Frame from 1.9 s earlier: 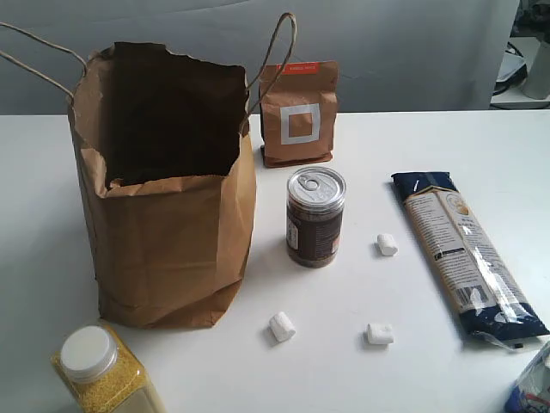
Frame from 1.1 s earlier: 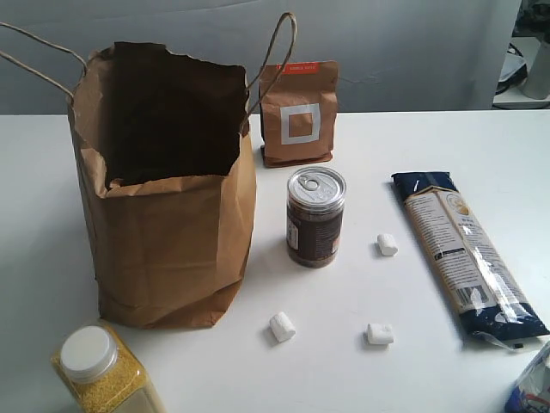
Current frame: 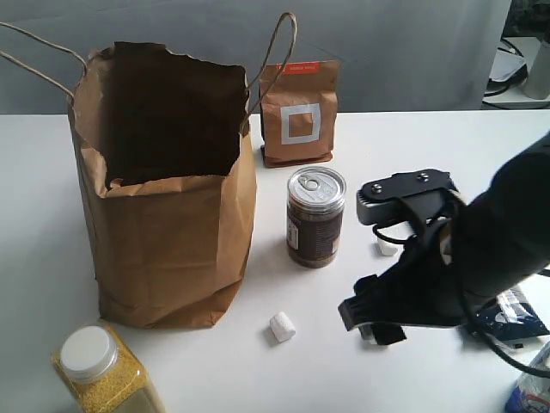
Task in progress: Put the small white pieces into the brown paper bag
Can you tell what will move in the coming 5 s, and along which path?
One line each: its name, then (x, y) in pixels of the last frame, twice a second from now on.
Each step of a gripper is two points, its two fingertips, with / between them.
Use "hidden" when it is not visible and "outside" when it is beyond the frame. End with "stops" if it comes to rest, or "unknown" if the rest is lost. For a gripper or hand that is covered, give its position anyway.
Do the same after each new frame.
robot's right gripper: (364, 332)/(424, 311) (342, 343)/(396, 324) (362, 335)/(391, 325) (373, 326)/(378, 324) (321, 244)/(324, 243) (161, 50)/(165, 50) (128, 132)/(186, 110) (141, 126)/(141, 126) (278, 325)/(285, 321) (268, 345)/(307, 326) (260, 330)/(288, 316)

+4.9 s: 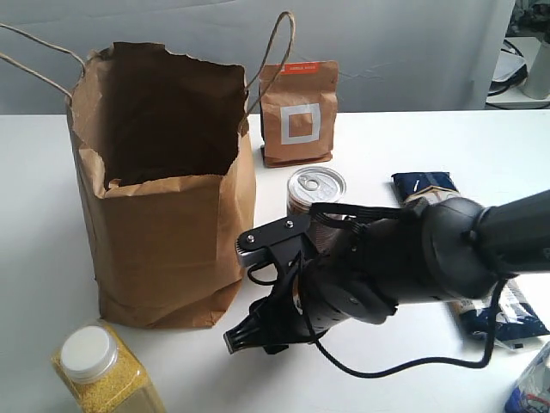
small white marshmallow: hidden hidden (387, 244) (387, 244) (387, 244) hidden hidden hidden (387, 244) (387, 249) (389, 256)
dark brown can with silver lid: (315, 217) (315, 217) (315, 217) (315, 217) (315, 217) (315, 217) (315, 217) (315, 217) (315, 217) (302, 205) (302, 205)
robot's right gripper: (259, 334)/(294, 317) (277, 337)/(283, 334) (214, 355)/(221, 351) (139, 114)/(146, 113) (158, 118)/(185, 113) (141, 109)/(178, 101) (187, 228)/(187, 228) (359, 275)/(359, 275) (392, 232)/(434, 226) (359, 248)/(393, 245) (380, 252)/(384, 252)

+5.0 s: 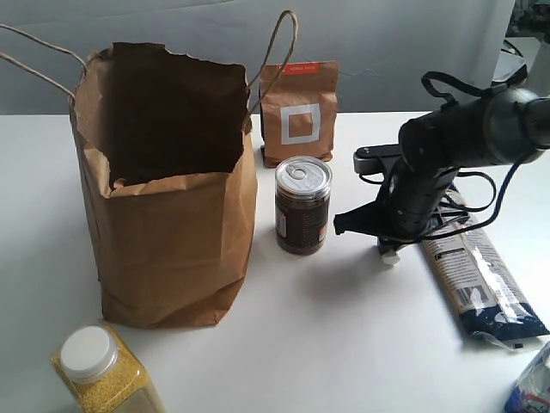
small white marshmallow: (389, 256) (403, 295) hidden hidden (137, 96) hidden hidden hidden hidden hidden hidden
robot's right gripper: (380, 252)/(384, 252) (391, 284)/(394, 284) (330, 168)/(333, 168) (143, 89)/(147, 88) (142, 87)/(148, 86) (142, 119)/(171, 116) (225, 92)/(225, 92) (489, 207)/(489, 207) outside outside outside

